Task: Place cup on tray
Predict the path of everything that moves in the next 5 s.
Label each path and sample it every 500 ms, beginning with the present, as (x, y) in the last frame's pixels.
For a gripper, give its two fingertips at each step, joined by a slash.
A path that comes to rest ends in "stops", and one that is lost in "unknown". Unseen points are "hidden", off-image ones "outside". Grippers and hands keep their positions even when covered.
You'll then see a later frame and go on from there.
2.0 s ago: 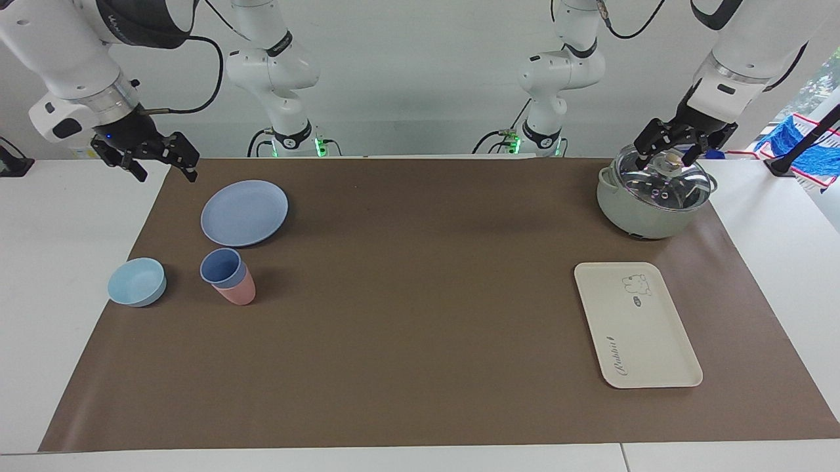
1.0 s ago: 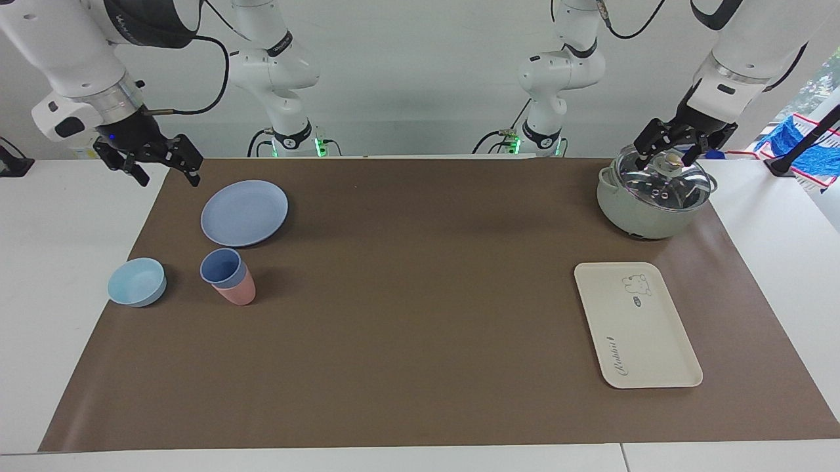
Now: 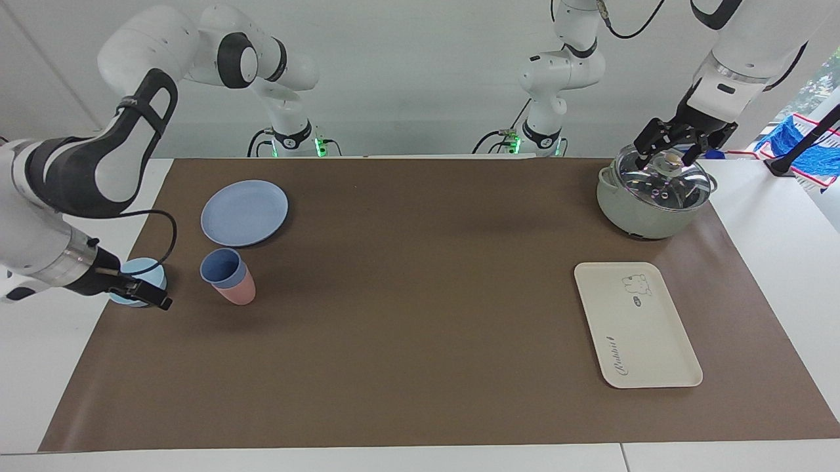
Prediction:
blue cup: (227, 273) (227, 273) (227, 273) (227, 273) (228, 270) (234, 265) (240, 256) (315, 242) (405, 223) (479, 205) (488, 203)
pink cup: (234, 282) (234, 282) (234, 282) (234, 282) (235, 281) (239, 277) (249, 270) (323, 257) (408, 241) (477, 223) (486, 220)
robot's left gripper: (642, 166)/(685, 162) (644, 157)/(689, 154) (649, 141)/(694, 138) (649, 141)/(694, 137) (650, 140)/(695, 136) (640, 194)/(683, 190) (649, 193)/(693, 189) (638, 194)/(678, 190) (620, 198)/(658, 192) (529, 181)/(564, 169) (505, 194)/(538, 180)
robot's right gripper: (133, 295)/(169, 305) (167, 297)/(187, 319) (203, 289)/(218, 314) (220, 276)/(232, 301) (232, 270)/(242, 297) (245, 270)/(250, 293) (256, 261)/(257, 287) (314, 248)/(315, 276) (416, 226)/(417, 256) (483, 211)/(482, 239) (488, 210)/(486, 238)

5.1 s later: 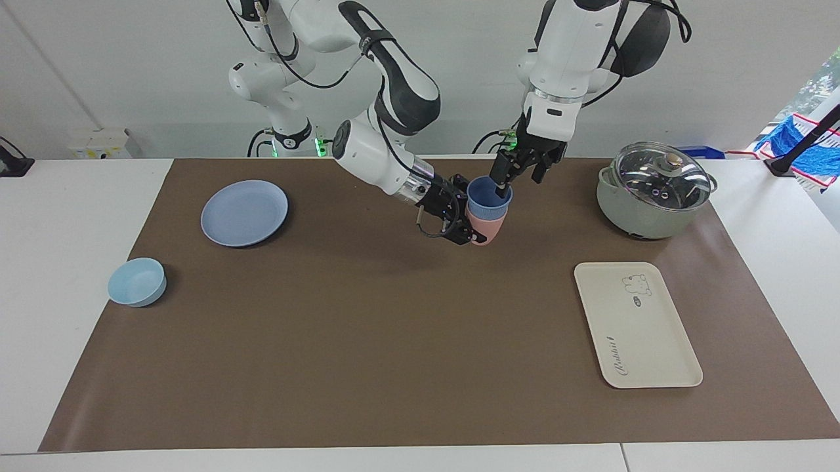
blue cup: (488, 203) (488, 203) (492, 196) (534, 185) (592, 220) (635, 279) (643, 298) (640, 304) stops
pink cup: (486, 220) (486, 220) (486, 220) (480, 223) (427, 238) (332, 256) (252, 258) (231, 273) (227, 283) stops
robot's left gripper: (503, 195)/(536, 181) (494, 197)/(513, 190) (504, 193)/(506, 192) (532, 153)/(533, 153) (642, 210)/(643, 209) (651, 277)/(652, 276) (658, 292)/(659, 291) (651, 299)/(660, 295) (654, 268)/(692, 262) (645, 187)/(689, 187) (648, 187)/(693, 188)
robot's right gripper: (488, 210)/(486, 238) (488, 210)/(486, 238) (489, 210)/(486, 238) (487, 211)/(484, 239) (449, 235)/(442, 265) (333, 250)/(329, 280) (253, 248)/(250, 278) (246, 266)/(248, 294) (234, 273)/(237, 301) (232, 276)/(235, 303) (226, 273)/(229, 306)

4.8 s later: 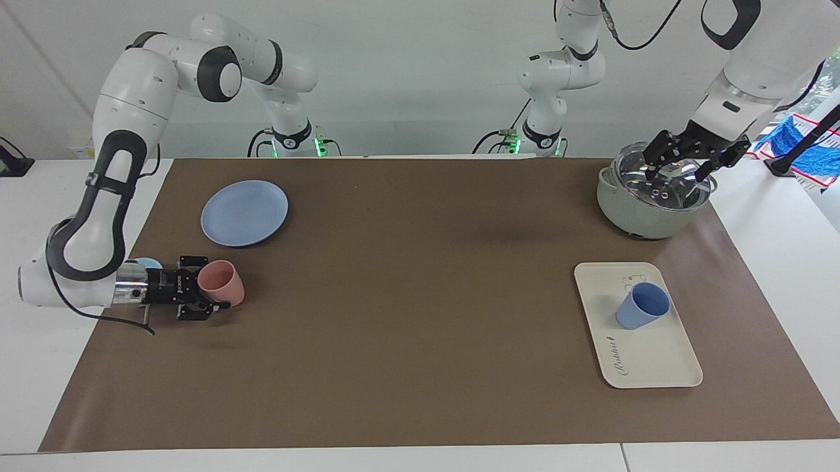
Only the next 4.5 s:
robot's right gripper: (230, 274)/(232, 304) (205, 270)/(207, 301) (173, 248)/(178, 277) (187, 190)/(211, 210) (155, 158)/(199, 161) (159, 141)/(206, 143) (174, 161)/(222, 161) (179, 164)/(227, 163) (176, 168)/(225, 168) (171, 167)/(220, 167)

